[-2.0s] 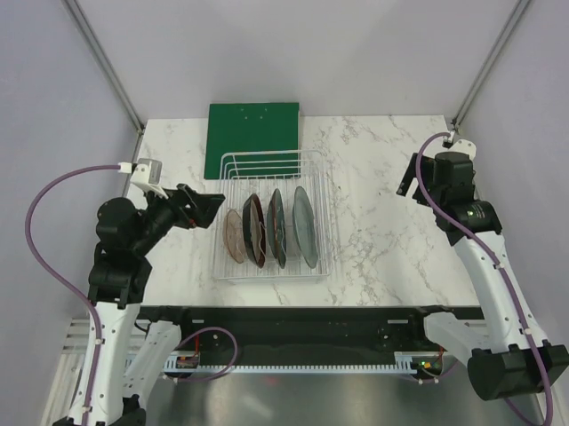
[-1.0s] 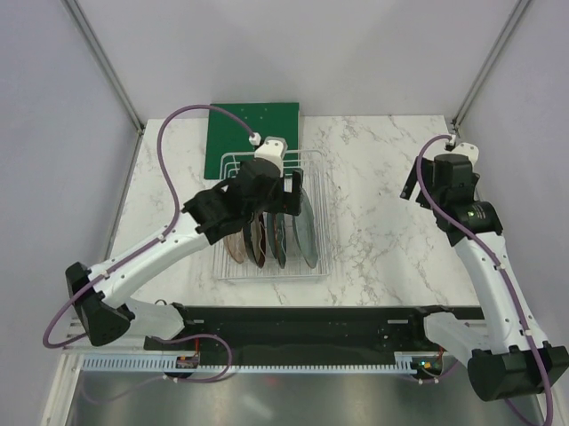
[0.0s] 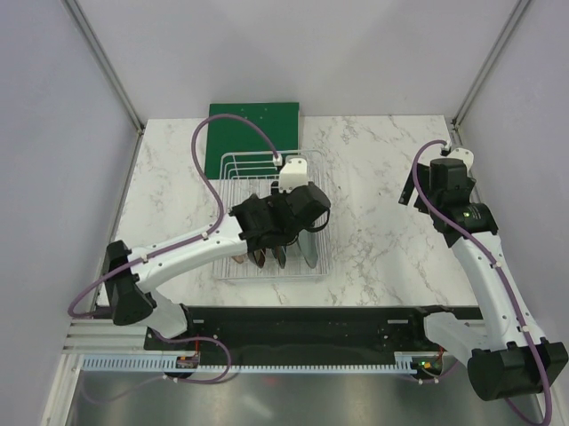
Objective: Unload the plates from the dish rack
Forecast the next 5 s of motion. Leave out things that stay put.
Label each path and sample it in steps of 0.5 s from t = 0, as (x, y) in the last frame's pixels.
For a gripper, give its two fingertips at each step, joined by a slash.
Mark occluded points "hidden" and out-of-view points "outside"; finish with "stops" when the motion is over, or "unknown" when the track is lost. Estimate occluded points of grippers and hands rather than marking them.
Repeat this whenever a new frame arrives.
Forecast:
gray-green plate: (305, 226) (305, 226) (306, 227) (309, 212) (317, 203) (324, 202) (335, 211) (290, 183) (330, 198) (342, 195) (348, 194)
robot's left gripper: (291, 207)/(307, 208) (295, 212)/(295, 212) (300, 209)/(300, 209) (305, 193)/(305, 193) (309, 184)/(309, 184) (306, 184)/(307, 184) (322, 194)/(322, 194) (264, 171)/(264, 171) (305, 182)/(305, 182) (316, 181)/(316, 181) (322, 179)/(323, 179)
robot's right gripper: (408, 193)/(441, 203) (406, 193)/(439, 202) (403, 193)/(436, 202) (401, 193)/(433, 202) (380, 194)/(410, 199) (359, 192)/(383, 195) (349, 195)/(368, 197) (364, 186)/(382, 192) (380, 183)/(395, 190) (378, 187)/(388, 193) (379, 187)/(383, 191)

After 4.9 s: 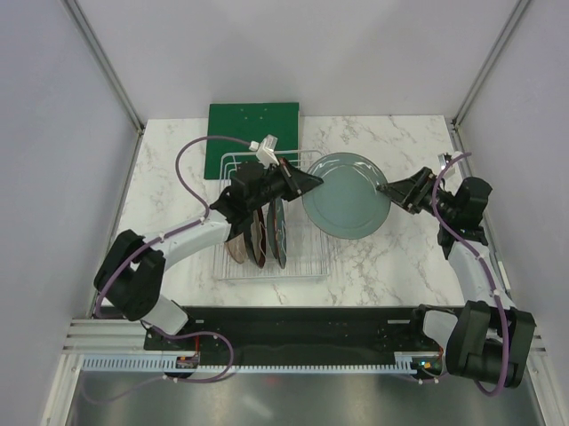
gray-green plate: (347, 195) (351, 189) (357, 177) (373, 164) (385, 152) (385, 149) (386, 155) stops
glossy dark blue plate: (276, 228) (276, 228) (276, 228) (276, 228) (276, 228) (276, 228) (276, 228) (276, 228) (277, 229) (279, 225) (282, 216)
robot's left gripper: (321, 180)/(321, 180) (326, 176)/(326, 176) (321, 178)/(336, 171) (291, 141)/(317, 143) (258, 147)/(290, 150) (249, 153)/(281, 157) (255, 182)/(284, 189) (266, 202)/(294, 208) (265, 220)/(281, 222) (274, 220)/(276, 220) (276, 205)/(278, 206)
robot's right gripper: (378, 187)/(384, 193) (375, 190)/(377, 192) (379, 188)/(379, 188) (408, 140)/(409, 140) (406, 151)/(406, 151) (406, 151)/(407, 152) (406, 163)/(416, 173) (420, 172)/(439, 187) (433, 158)/(455, 175) (422, 178)/(444, 194) (423, 171)/(446, 187)

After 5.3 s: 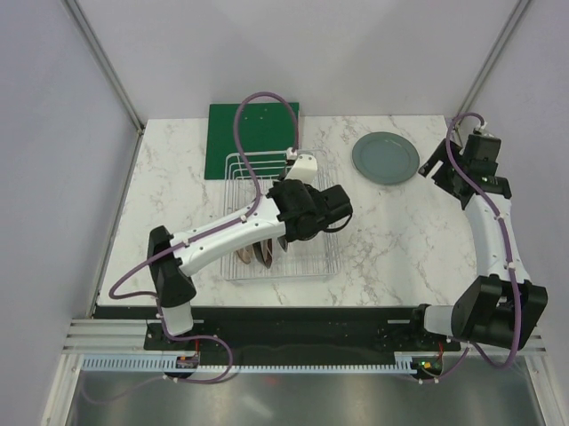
glossy dark blue plate: (282, 211) (287, 200) (314, 205) (305, 191) (316, 184) (330, 185) (340, 181) (364, 158) (386, 146) (388, 151) (388, 155)
robot's left gripper: (274, 202)/(275, 202) (266, 187)/(268, 187) (299, 198)/(300, 198) (283, 179)/(285, 179) (300, 181)/(301, 181) (310, 183)/(311, 183) (310, 184)/(315, 183) (280, 166)/(305, 164) (256, 183)/(287, 184) (250, 188)/(282, 191) (246, 189)/(279, 193)
robot's right gripper: (421, 169)/(445, 185) (385, 171)/(404, 182) (361, 176)/(373, 183) (355, 184)/(367, 189) (354, 188)/(366, 193) (354, 190)/(359, 192) (355, 191)/(355, 191) (399, 151)/(399, 151) (405, 165)/(405, 165) (406, 158)/(406, 158) (400, 155)/(410, 168)

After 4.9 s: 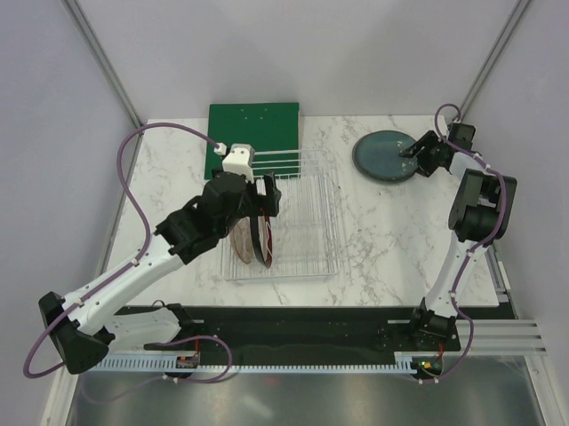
red-rimmed cream plate: (261, 230) (261, 230) (261, 230) (260, 231) (262, 228) (266, 219) (263, 207) (279, 200) (314, 195) (324, 189) (333, 184)
robot's left gripper: (246, 189)/(279, 193) (241, 195)/(274, 199) (241, 203)/(275, 209) (242, 222)/(269, 226) (252, 222)/(258, 222) (256, 212)/(262, 211) (248, 193)/(255, 193) (250, 194)/(258, 194) (302, 187)/(309, 189) (299, 180)/(304, 180) (302, 182)/(306, 181)
robot's right gripper: (401, 155)/(410, 167) (402, 152)/(421, 165) (417, 148)/(441, 160) (416, 147)/(444, 159) (411, 163)/(437, 174) (407, 169)/(434, 180) (405, 169)/(432, 180) (374, 166)/(392, 171) (356, 179)/(367, 182) (343, 187)/(352, 190) (342, 188)/(343, 189)

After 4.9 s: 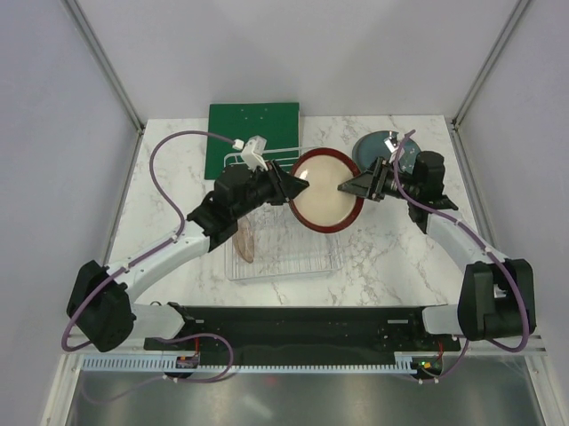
red-rimmed cream plate: (326, 190) (354, 167) (382, 144) (388, 143) (389, 145) (391, 153) stops
robot's left gripper: (304, 182)/(308, 182) (289, 181)/(307, 179) (247, 175)/(276, 176) (224, 193)/(255, 193) (220, 197)/(252, 197) (217, 201)/(249, 201) (213, 205)/(245, 207) (221, 217)/(253, 220) (226, 227)/(253, 228) (232, 229)/(244, 230) (233, 228)/(233, 228)
robot's right gripper: (340, 188)/(344, 189) (343, 180)/(344, 180) (402, 135)/(405, 138) (404, 146)/(407, 148) (405, 147)/(409, 152) (399, 152)/(414, 167) (400, 150)/(426, 160) (418, 140)/(447, 151) (418, 149)/(448, 161) (415, 154)/(445, 165) (414, 156)/(444, 168)

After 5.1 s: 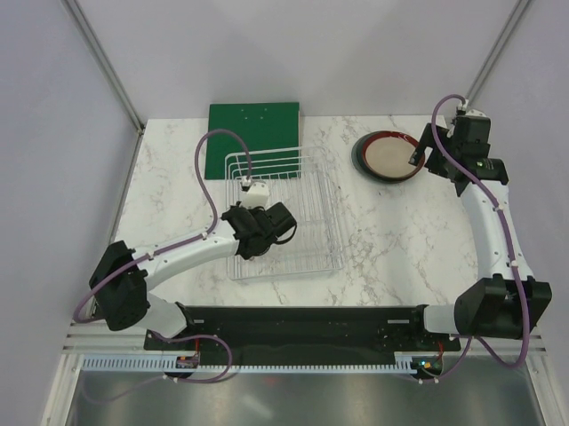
translucent pink glass plate: hidden hidden hidden (310, 193) (322, 181) (334, 167) (381, 130) (383, 140) (388, 148) stops
robot's left gripper: (233, 227)/(233, 227) (225, 211)/(225, 211) (233, 202)/(233, 202) (288, 185)/(288, 185) (300, 178)/(300, 178) (284, 176)/(313, 178) (252, 184)/(285, 184) (241, 188)/(274, 189) (241, 193)/(273, 195) (240, 193)/(273, 195) (232, 191)/(266, 193)
robot's right gripper: (413, 157)/(443, 168) (411, 161)/(440, 172) (382, 159)/(406, 166) (356, 177)/(371, 181) (334, 189)/(341, 190) (342, 173)/(342, 173) (398, 143)/(398, 143) (398, 154)/(398, 154) (404, 155)/(407, 157) (399, 153)/(422, 167) (393, 152)/(423, 159)

